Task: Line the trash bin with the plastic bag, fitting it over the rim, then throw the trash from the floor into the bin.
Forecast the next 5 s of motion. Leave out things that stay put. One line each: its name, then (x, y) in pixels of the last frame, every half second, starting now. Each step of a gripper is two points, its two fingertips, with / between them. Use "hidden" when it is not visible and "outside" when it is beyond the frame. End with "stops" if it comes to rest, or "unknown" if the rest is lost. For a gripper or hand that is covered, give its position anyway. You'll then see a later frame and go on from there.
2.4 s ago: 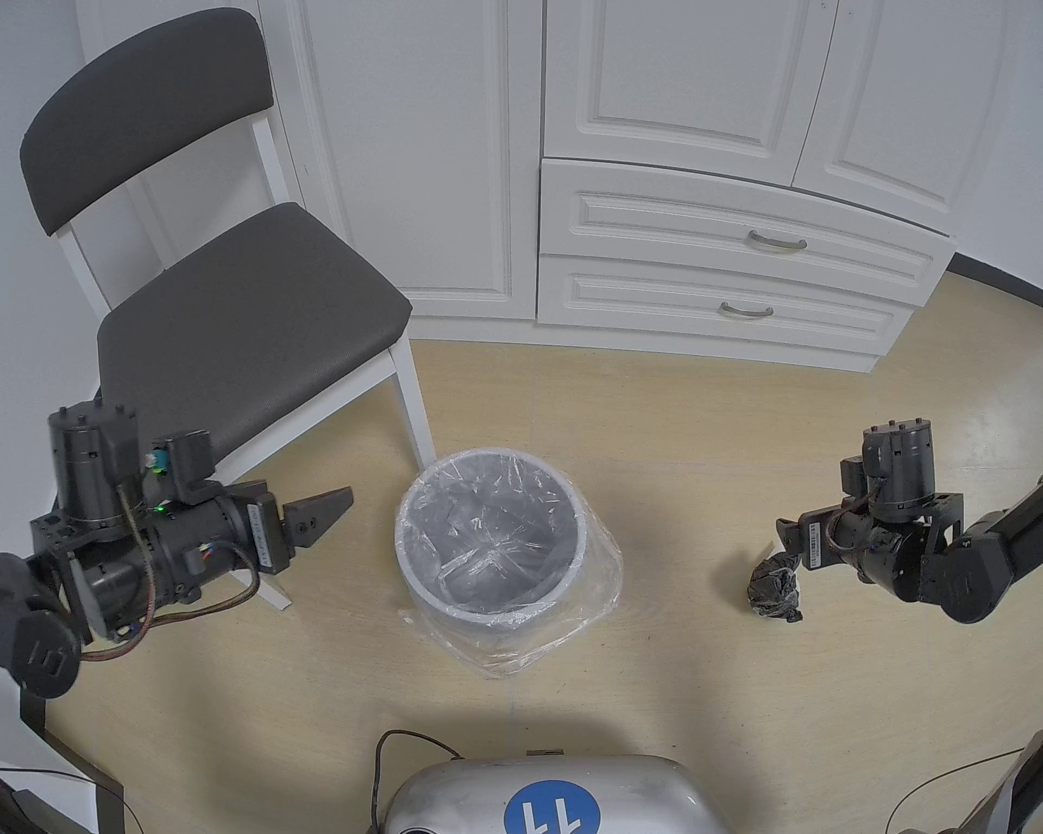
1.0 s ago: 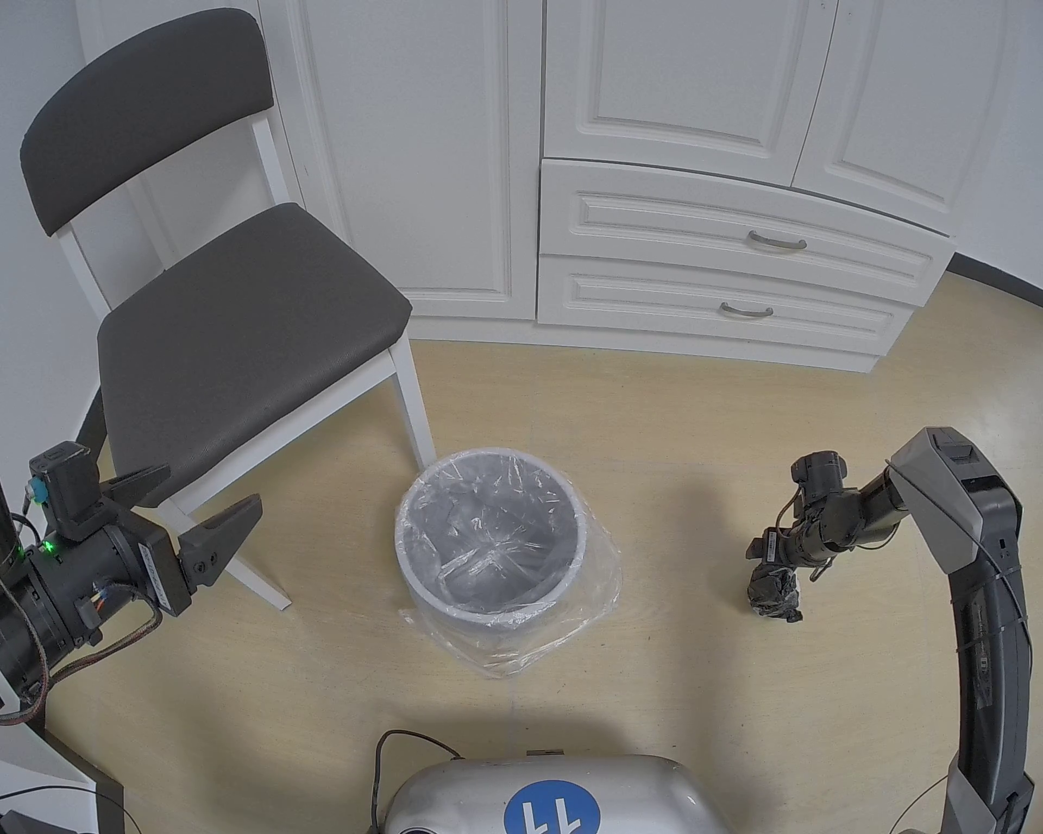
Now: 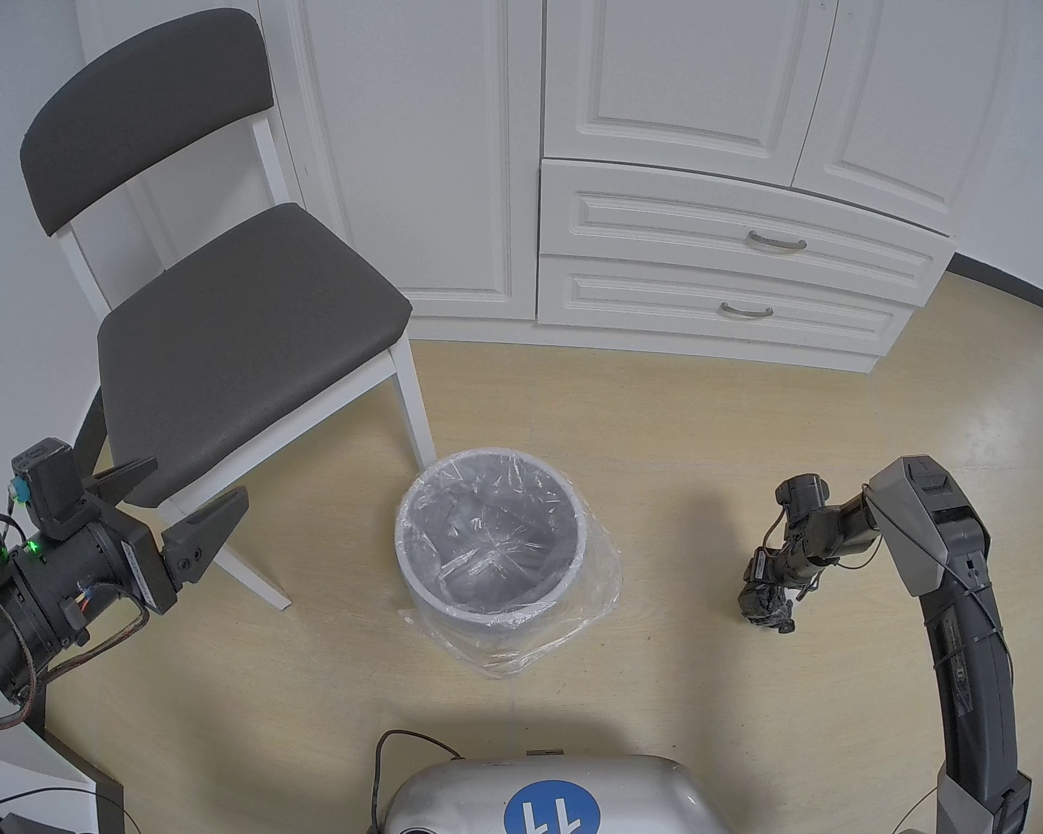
crumpled black wrapper with white label: (766, 598) (770, 586) (776, 560) (794, 523) (809, 481) (744, 433) (627, 383) (510, 452) (505, 488) (508, 495) (497, 498)
robot's left gripper: (154, 462)/(241, 492) (159, 470)/(247, 505) (161, 475)/(249, 514) (155, 471)/(244, 512) (148, 466)/(237, 507) (136, 449)/(224, 489) (88, 404)/(169, 438) (55, 387)/(131, 419) (60, 396)/(138, 435) (69, 403)/(150, 444) (97, 427)/(185, 478)
robot's right gripper: (749, 578)/(790, 585) (771, 581)/(774, 581) (776, 558)/(779, 558) (799, 520)/(802, 519) (826, 486)/(829, 484) (806, 384)/(811, 382) (646, 381)/(652, 381) (511, 458)/(516, 458) (511, 492)/(515, 493) (519, 489)/(523, 490) (524, 495)/(527, 498)

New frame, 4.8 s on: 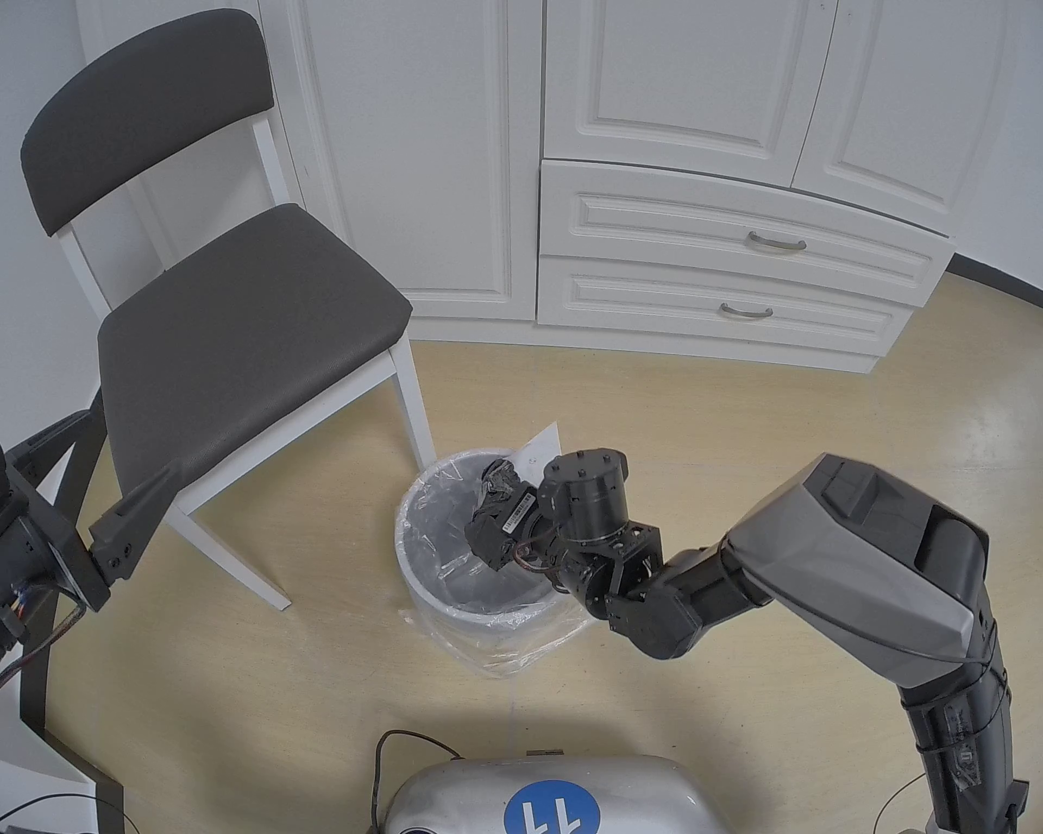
crumpled black wrapper with white label: (508, 497) (479, 500) (471, 536) (478, 543) (484, 550) (491, 557) (497, 568) stops
robot's left gripper: (88, 418)/(173, 464) (104, 433)/(193, 486) (111, 441)/(201, 498) (115, 445)/(205, 502) (116, 445)/(206, 502) (116, 441)/(206, 497) (118, 442)/(208, 498) (119, 445)/(210, 501) (119, 446)/(209, 502) (118, 445)/(208, 502) (126, 453)/(216, 510)
robot's right gripper: (522, 499)/(526, 501) (492, 493)/(496, 496) (477, 538)/(481, 541) (495, 514)/(498, 517) (493, 533)/(496, 536) (500, 545)/(503, 547) (510, 562)/(513, 564) (513, 560)/(517, 562) (515, 556)/(528, 565) (487, 520)/(546, 563) (471, 483)/(528, 532)

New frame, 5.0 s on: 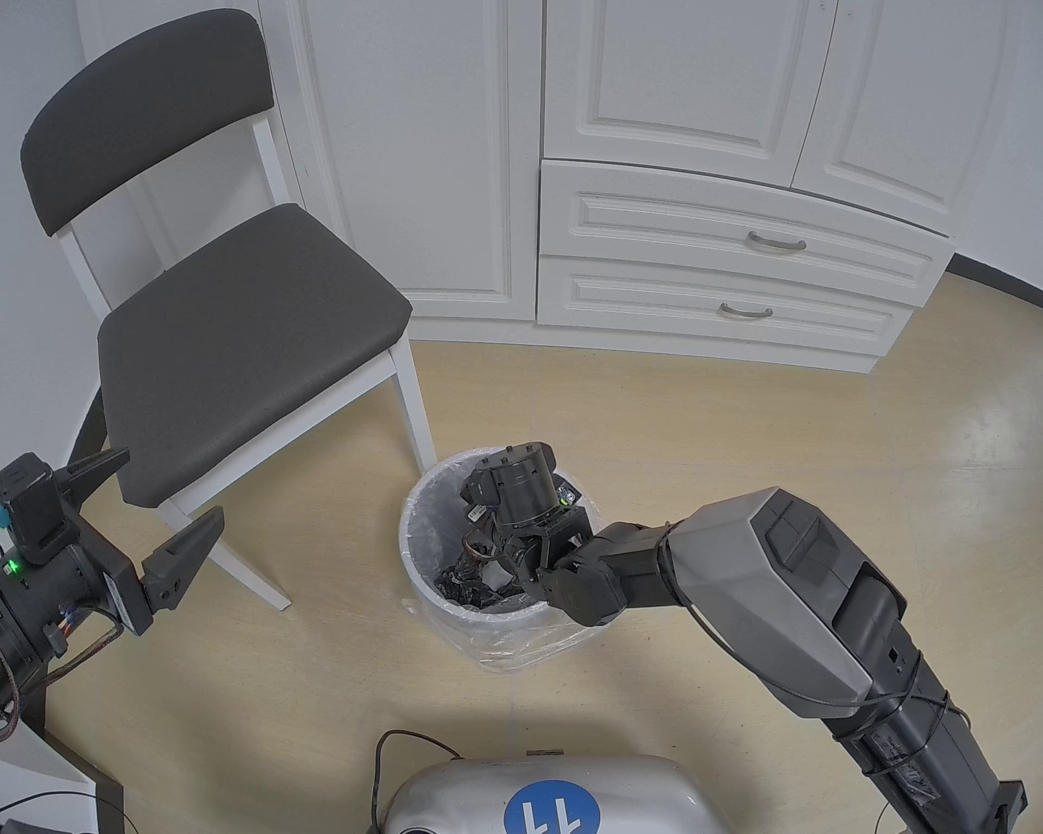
robot's left gripper: (126, 453)/(216, 510) (134, 464)/(224, 522) (141, 474)/(232, 535) (162, 483)/(253, 542) (214, 491)/(306, 537) (188, 475)/(281, 494) (135, 470)/(221, 467) (125, 480)/(210, 485) (111, 478)/(195, 486) (67, 502)/(145, 510) (23, 508)/(93, 514)
robot's right gripper: (471, 483)/(528, 532) (457, 491)/(528, 526) (508, 514)/(596, 495) (637, 569)/(713, 524) (714, 590)/(784, 551) (824, 536)/(887, 504) (854, 479)/(920, 467) (852, 501)/(917, 498) (896, 554)/(959, 543) (952, 561)/(1011, 554) (999, 583)/outside

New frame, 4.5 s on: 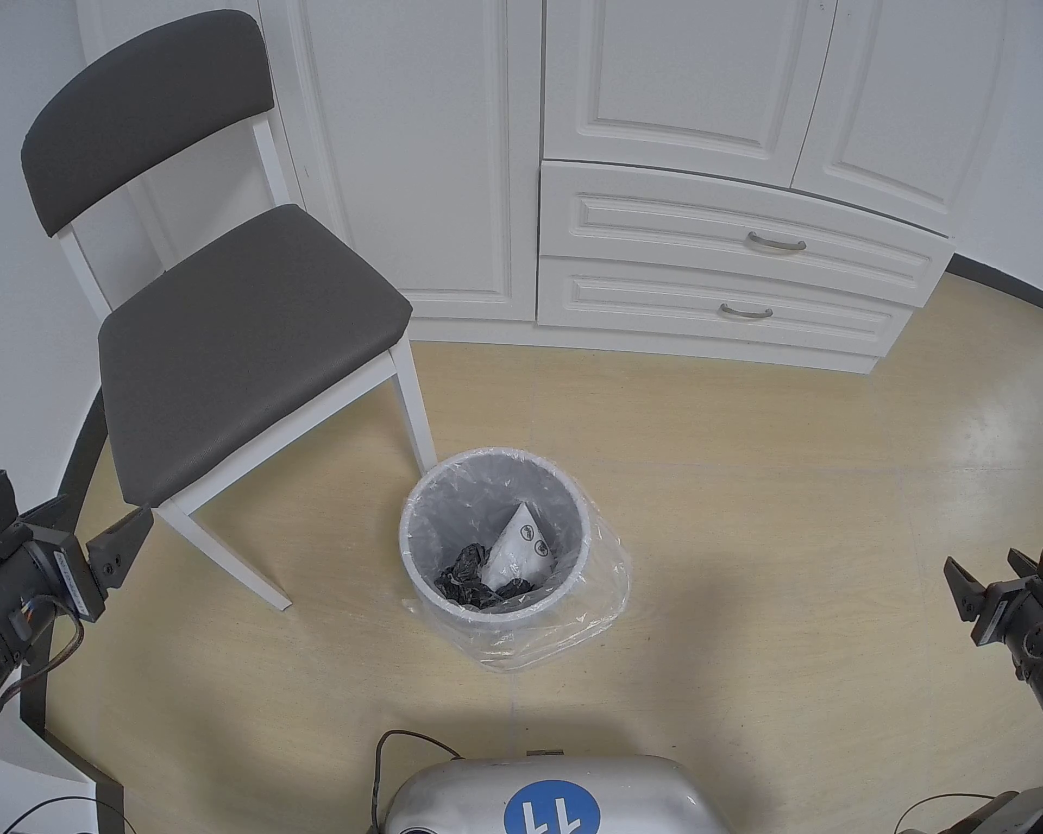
robot's left gripper: (67, 502)/(145, 510) (23, 508)/(93, 514) outside/(18, 566) outside outside outside outside outside/(7, 648) (9, 683)/(79, 705) (28, 686)/(99, 718) (51, 704)/(127, 743)
robot's right gripper: (952, 561)/(1011, 554) (999, 583)/outside (1040, 637)/outside outside outside outside outside outside outside stops

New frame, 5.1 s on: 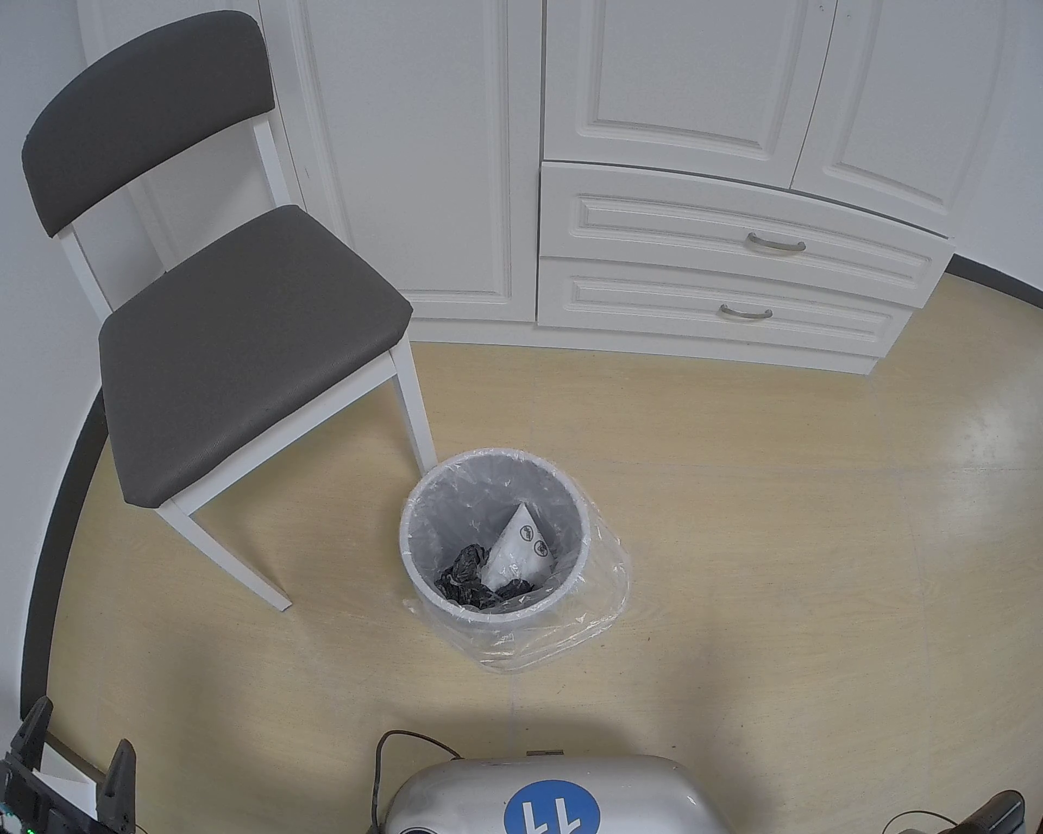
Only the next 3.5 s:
robot's right gripper: outside (1024, 656)/outside (988, 692)/outside (972, 709)/(1031, 661) (969, 712)/(1027, 672) stops

